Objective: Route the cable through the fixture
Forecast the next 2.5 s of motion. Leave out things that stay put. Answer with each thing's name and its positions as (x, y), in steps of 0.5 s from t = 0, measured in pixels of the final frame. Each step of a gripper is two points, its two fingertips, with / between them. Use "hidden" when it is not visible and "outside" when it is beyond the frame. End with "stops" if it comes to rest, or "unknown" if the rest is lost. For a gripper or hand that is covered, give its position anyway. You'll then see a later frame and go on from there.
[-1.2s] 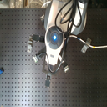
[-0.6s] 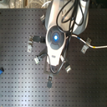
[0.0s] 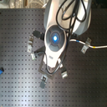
white cable with tape marks: (78, 42) (78, 44) (78, 44) (78, 44) (78, 44) (78, 45)
robot's right gripper: (56, 47)/(56, 46) (55, 49)/(56, 48) (55, 50)/(55, 49) (54, 45)/(54, 44) (53, 47)/(54, 46) (54, 49)/(55, 48)

